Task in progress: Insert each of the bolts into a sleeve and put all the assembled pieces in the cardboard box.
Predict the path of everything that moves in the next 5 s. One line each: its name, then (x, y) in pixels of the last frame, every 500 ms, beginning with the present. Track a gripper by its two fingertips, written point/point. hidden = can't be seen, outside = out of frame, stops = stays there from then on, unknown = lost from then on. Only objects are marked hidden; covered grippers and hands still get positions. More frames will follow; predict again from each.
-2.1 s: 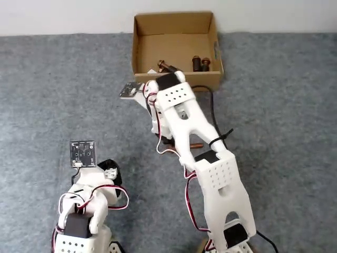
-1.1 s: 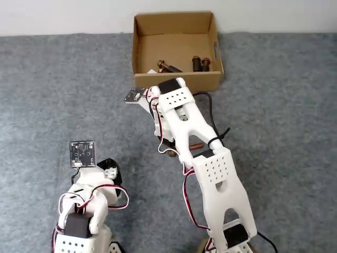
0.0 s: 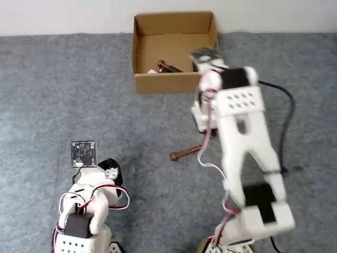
copper bolt: (186, 152) (186, 152) (186, 152) (186, 152) (186, 152) (186, 152) (187, 152) (185, 150) (162, 140) (124, 130) (114, 131)
left gripper: (108, 160)/(113, 161) (116, 143)/(120, 144) (122, 142)/(126, 143) (143, 145)/(149, 149) (165, 148)/(173, 154) (175, 148)/(182, 157) (179, 149)/(184, 157) (180, 148)/(185, 155) (158, 142)/(165, 144) (124, 135)/(131, 131) (116, 136)/(122, 130)
right gripper: (212, 135)/(222, 132) (250, 161)/(260, 163) (256, 182)/(267, 186) (255, 183)/(266, 186) (254, 183)/(264, 186) (252, 180)/(262, 183) (250, 177)/(261, 178) (249, 174)/(260, 176) stops

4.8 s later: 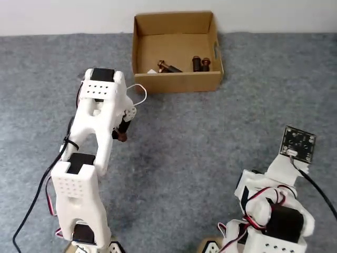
copper bolt: (113, 131) (114, 132) (115, 134) (115, 134) (115, 134) (115, 134) (115, 134) (116, 137) (117, 135) (118, 144) hidden
left gripper: (115, 137)/(122, 131) (116, 136)/(121, 129) (117, 134)/(125, 122) (110, 130)/(130, 126) (106, 127)/(120, 136) (112, 126)/(120, 138) (117, 128)/(124, 140) (121, 131)/(125, 139) (117, 130)/(123, 137) (120, 138)/(126, 143) (122, 118)/(130, 119)
right gripper: (249, 174)/(260, 176) (249, 174)/(260, 176) (249, 174)/(260, 176) (249, 174)/(260, 176) (248, 175)/(259, 176) (248, 176)/(259, 177) (247, 176)/(259, 177) (247, 176)/(259, 177) (247, 176)/(259, 177) (247, 175)/(259, 176) (239, 166)/(254, 169)

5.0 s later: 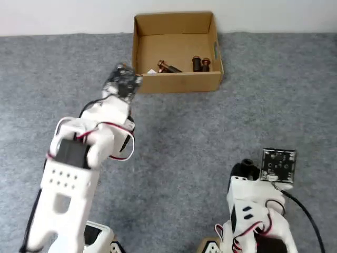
copper bolt: hidden hidden (147, 136) (152, 138) (157, 142) (158, 141) (158, 140) (160, 140) (158, 140) (165, 152) (172, 156)
black sleeve: (246, 167) (213, 159) (182, 154) (172, 155) (173, 155) (173, 155) (173, 155) (172, 154) (172, 154) (172, 157) (175, 156)
left gripper: (122, 118)/(130, 119) (128, 124)/(139, 125) (134, 129)/(147, 130) (138, 132)/(151, 131) (144, 135)/(157, 134) (145, 133)/(158, 133) (147, 131)/(159, 132) (147, 130)/(160, 130) (146, 129)/(158, 130) (156, 143)/(168, 146) (152, 146)/(162, 150)
right gripper: (239, 166)/(254, 169) (206, 159)/(220, 158) (175, 154)/(187, 148) (164, 157)/(176, 148) (165, 157)/(176, 148) (165, 157)/(176, 148) (165, 157)/(176, 148) (164, 157)/(176, 147) (164, 157)/(176, 147) (164, 157)/(175, 148) (167, 156)/(179, 147)

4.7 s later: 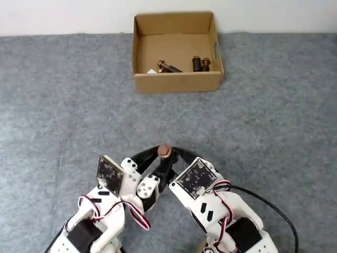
copper bolt: (168, 158) (175, 156) (182, 154) (209, 147) (224, 125) (217, 79) (206, 55) (196, 55) hidden hidden hidden
black sleeve: (172, 158) (177, 155) (182, 153) (208, 148) (224, 127) hidden hidden hidden hidden hidden hidden
left gripper: (160, 149)/(172, 153) (146, 144)/(156, 148) (132, 139)/(140, 142) (114, 147)/(120, 149) (107, 161)/(112, 161) (107, 169)/(111, 170) (107, 171)/(111, 172) stops
right gripper: (164, 158)/(175, 149) (170, 154)/(181, 146) (175, 151)/(188, 143) (201, 143)/(215, 140) (215, 123)/(232, 124) (209, 82)/(223, 81) (200, 61)/(212, 60) (192, 62)/(202, 60) (186, 69)/(199, 66) (184, 65)/(199, 62) (194, 67)/(209, 64)

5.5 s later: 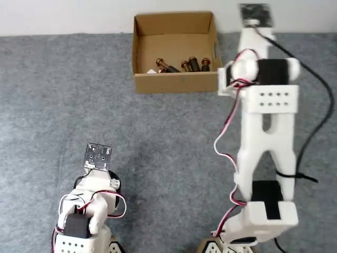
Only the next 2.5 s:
right gripper: (233, 86)/(247, 86) (250, 117)/(264, 119) (238, 149)/(248, 151) (227, 165)/(235, 165) (226, 176)/(232, 176) (225, 184)/(231, 184)

